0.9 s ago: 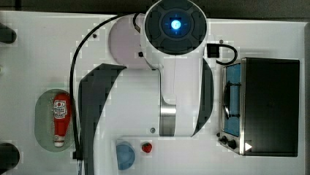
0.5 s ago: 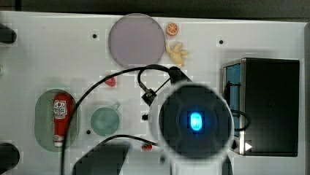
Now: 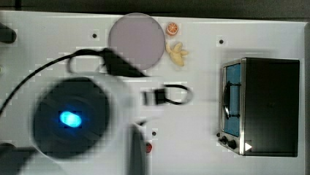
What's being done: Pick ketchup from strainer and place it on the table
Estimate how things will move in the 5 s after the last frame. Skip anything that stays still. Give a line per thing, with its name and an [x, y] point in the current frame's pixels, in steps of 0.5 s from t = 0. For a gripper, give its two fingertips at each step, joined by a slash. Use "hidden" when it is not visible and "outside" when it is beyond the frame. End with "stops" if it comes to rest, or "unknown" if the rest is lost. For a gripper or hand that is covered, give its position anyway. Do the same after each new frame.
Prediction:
red ketchup bottle: hidden [62, 117] [62, 117] [62, 117] [62, 117] [62, 116] [61, 119] [45, 122] [55, 114] [104, 88] hidden
gripper: [136, 108]/[107, 88] [78, 113]/[50, 105] [45, 122]/[16, 121] [58, 122]/[34, 122] [74, 121]/[53, 121] [69, 115]/[53, 114] [66, 120]/[52, 119] [46, 126]/[30, 124] [56, 115]/[37, 114] [109, 82]/[90, 80] [176, 75]/[158, 70]

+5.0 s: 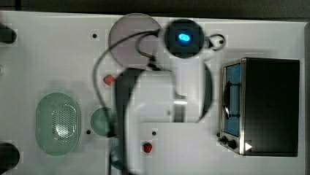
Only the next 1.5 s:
gripper: [180, 76]/[162, 71] [191, 95]/[177, 89] [174, 93]/[160, 89] [169, 106]/[152, 100]

